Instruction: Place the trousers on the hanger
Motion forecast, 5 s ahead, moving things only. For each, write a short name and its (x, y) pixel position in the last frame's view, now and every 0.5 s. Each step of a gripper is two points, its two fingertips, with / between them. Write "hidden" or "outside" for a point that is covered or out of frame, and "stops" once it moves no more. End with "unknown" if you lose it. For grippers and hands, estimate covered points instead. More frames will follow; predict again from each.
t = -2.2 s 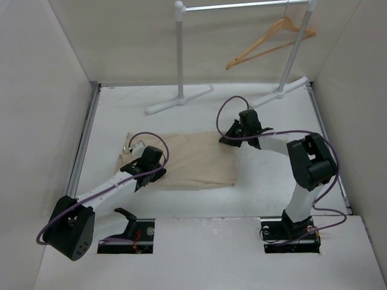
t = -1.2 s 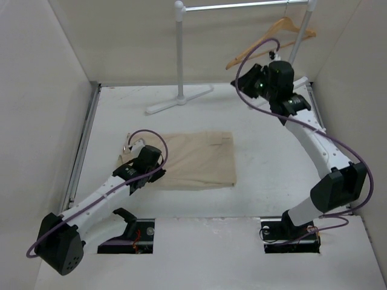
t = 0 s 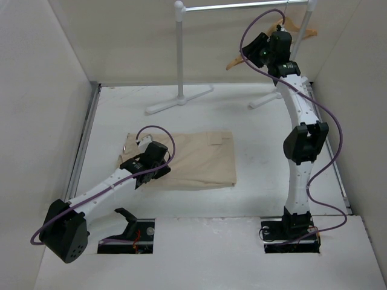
wooden hanger: (275, 40) (276, 36) (268, 37) (258, 49) (256, 41) (243, 77) (239, 111) (239, 128) (236, 148) (235, 155) (234, 159)
robot's left gripper: (164, 170)/(168, 168) (164, 170)/(169, 168) (164, 163)/(174, 157) (164, 161)/(174, 155) (166, 155)/(175, 149) (174, 118)/(184, 113) (215, 115)/(228, 114) (231, 118)/(234, 118) (231, 136)/(234, 135) (227, 146)/(230, 145) (226, 149)/(228, 148)
robot's right gripper: (241, 51)/(247, 56) (239, 53)/(242, 55) (233, 59)/(235, 62) (227, 71)/(230, 73) (224, 69)/(227, 70) (216, 105)/(218, 106) (219, 149)/(222, 149) (222, 158)/(225, 159) (242, 155)/(245, 156) (238, 157)/(240, 157) (231, 155)/(236, 157)

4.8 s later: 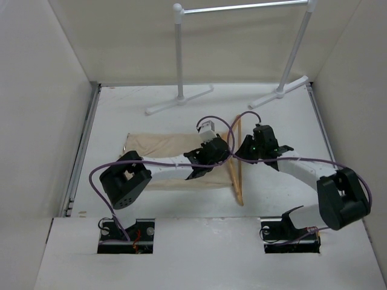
beige folded trousers: (179, 161) (179, 161) (183, 160) (188, 160) (190, 159) (190, 159) (193, 147) (206, 132) (200, 132) (203, 132) (216, 126)
wooden hanger: (234, 159) (234, 159) (217, 160) (199, 160) (189, 161) (185, 162) (190, 139) (198, 120) (199, 122) (203, 118) (211, 106)
robot's left gripper: (226, 148)/(228, 147) (226, 150)/(228, 149) (215, 152)/(218, 151) (175, 153)/(178, 152) (184, 150)/(187, 149) (180, 148)/(183, 148) (185, 122)/(188, 122) (193, 97)/(197, 97) (197, 105)/(201, 106) (191, 100)/(205, 100) (154, 84)/(179, 78)
robot's right gripper: (234, 156)/(237, 157) (230, 156)/(235, 158) (233, 154)/(233, 154) (243, 148)/(243, 148) (243, 152)/(243, 152) (243, 152)/(244, 153) (241, 132)/(250, 135) (198, 134)/(208, 129) (182, 145)/(188, 143) (184, 143)/(187, 143) (196, 118)/(198, 119)

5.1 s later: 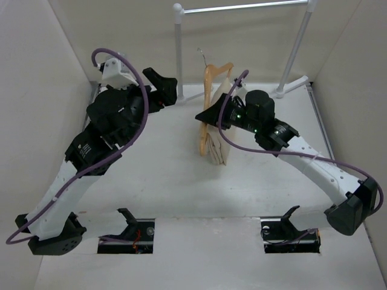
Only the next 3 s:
beige folded trousers: (222, 121) (238, 91) (248, 82) (251, 79) (253, 69) (257, 73) (252, 73)
wooden hanger: (212, 101) (238, 58) (252, 47) (257, 46) (256, 41) (259, 42) (256, 44)
robot's left gripper: (151, 85)/(175, 79) (139, 130)/(163, 122) (138, 142)/(161, 133) (139, 145)/(161, 135) (141, 144)/(163, 134) (159, 150)/(181, 143) (163, 165)/(184, 158)
robot's right gripper: (197, 115)/(199, 116) (221, 63)/(223, 66) (236, 53)/(238, 56) (236, 53)/(239, 59) (244, 54)/(253, 67) (260, 122)/(275, 134) (263, 159)/(278, 173)

